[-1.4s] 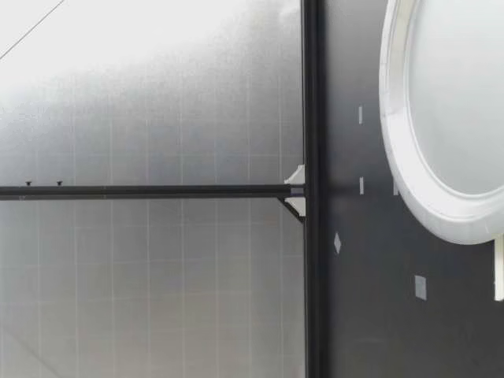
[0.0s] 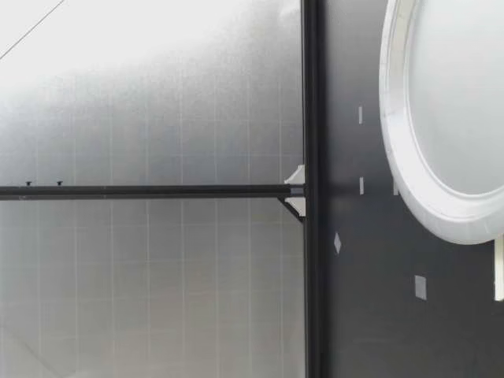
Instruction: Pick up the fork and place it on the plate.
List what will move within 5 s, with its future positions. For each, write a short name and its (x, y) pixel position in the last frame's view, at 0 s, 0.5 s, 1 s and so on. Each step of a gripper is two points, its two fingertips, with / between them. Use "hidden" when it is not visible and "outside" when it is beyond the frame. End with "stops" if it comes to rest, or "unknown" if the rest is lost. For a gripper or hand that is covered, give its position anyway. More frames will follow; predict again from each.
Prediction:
clear plastic fork: hidden hidden hidden hidden hidden (214, 211) (112, 169) (52, 124) (47, 93) (52, 85) (61, 83)
left gripper: outside outside outside outside outside (221, 211)/(228, 214) (116, 160)/(133, 161) (56, 106)/(80, 104) (55, 69)/(80, 66) (58, 63)/(86, 60) (65, 60)/(92, 58)
right gripper: outside outside outside outside outside outside outside (62, 22)/(119, 21) (51, 33)/(111, 35) (65, 42)/(123, 45) (65, 46)/(123, 48)

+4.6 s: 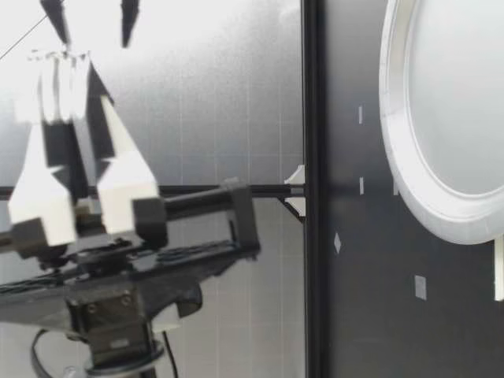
clear plastic fork: (54, 83) (63, 83) (80, 78) (77, 80) (213, 57) (364, 13) (440, 8) (459, 9) (463, 10) stops
left gripper: (60, 61)/(87, 59) (66, 59)/(94, 57) (64, 56)/(120, 54) (31, 54)/(157, 52) (72, 220)/(137, 224) (2, 260)/(67, 216) outside outside outside outside (113, 285)/(113, 376)
right gripper: (67, 44)/(124, 47) (65, 46)/(122, 48) (81, 50)/(111, 51) (90, 50)/(120, 52) outside outside outside outside outside outside outside

